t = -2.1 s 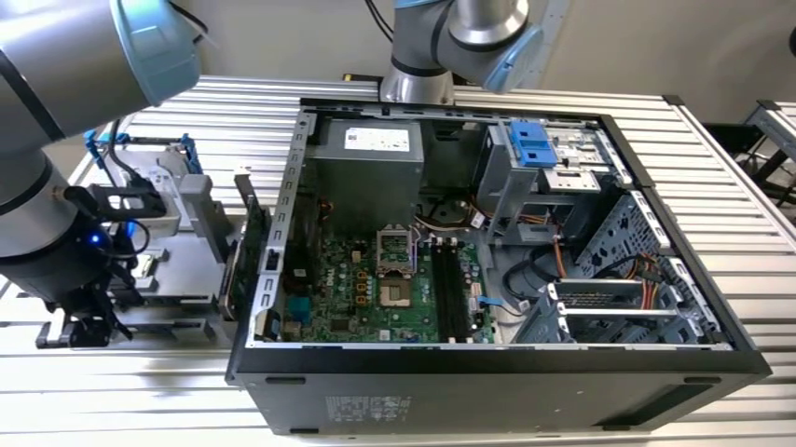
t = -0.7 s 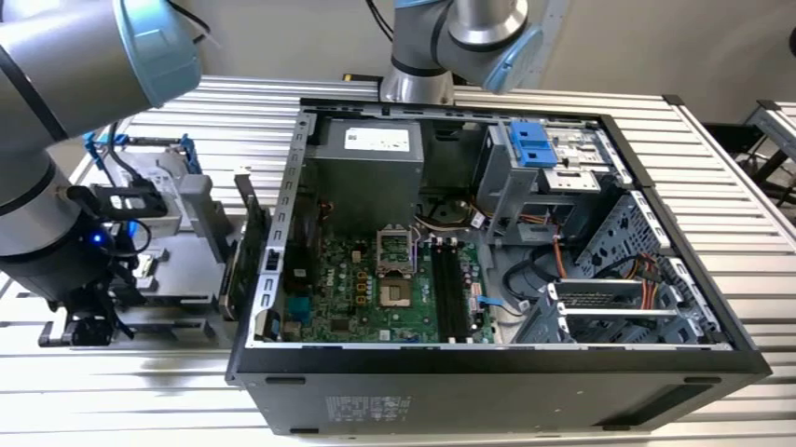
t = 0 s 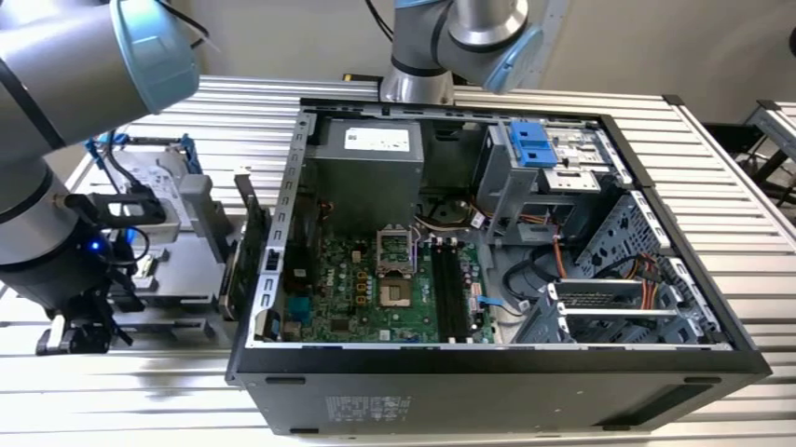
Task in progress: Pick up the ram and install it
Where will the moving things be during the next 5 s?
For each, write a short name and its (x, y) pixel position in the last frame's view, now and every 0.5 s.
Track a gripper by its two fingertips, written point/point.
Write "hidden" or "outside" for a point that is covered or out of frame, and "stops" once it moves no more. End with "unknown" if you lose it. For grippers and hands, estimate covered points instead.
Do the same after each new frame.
gripper: (137, 291)/(112, 364) (138, 292)/(113, 365) (140, 294)/(115, 366) (140, 293)/(115, 364) (140, 290)/(116, 362) (140, 290)/(115, 362) (140, 291)/(115, 362) (140, 291)/(115, 362) (134, 329)/(134, 329) stops

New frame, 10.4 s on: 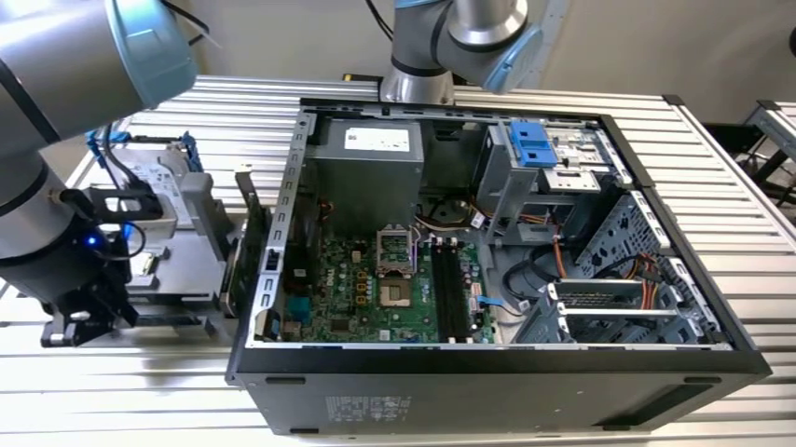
RAM stick: (137, 320) (134, 318) (132, 315) (129, 313) (129, 312) (128, 312) (127, 310) (126, 307) stops
gripper: (129, 325)/(129, 325) (126, 323)/(126, 323) (124, 320)/(124, 320) (121, 317)/(121, 317) (121, 317)/(121, 317) (121, 317)/(121, 317) (119, 315)/(119, 315) (117, 313)/(117, 313) stops

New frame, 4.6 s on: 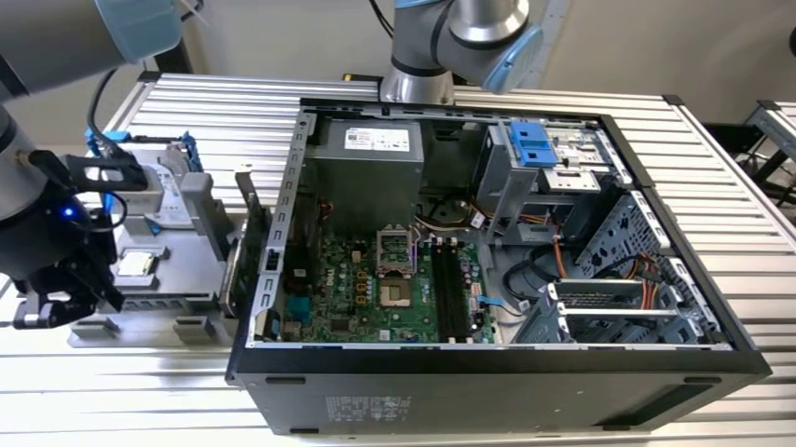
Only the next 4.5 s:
RAM stick: (123, 304) (122, 303) (121, 303) (121, 302) (121, 301) (119, 299) (117, 296) (115, 293) stops
gripper: (114, 309)/(114, 309) (113, 308)/(113, 308) (112, 307)/(112, 307) (111, 307)/(111, 307) (110, 306)/(110, 306) (110, 305)/(110, 305) (108, 304)/(108, 304) (105, 300)/(105, 300) (101, 296)/(101, 296) (96, 291)/(96, 291)

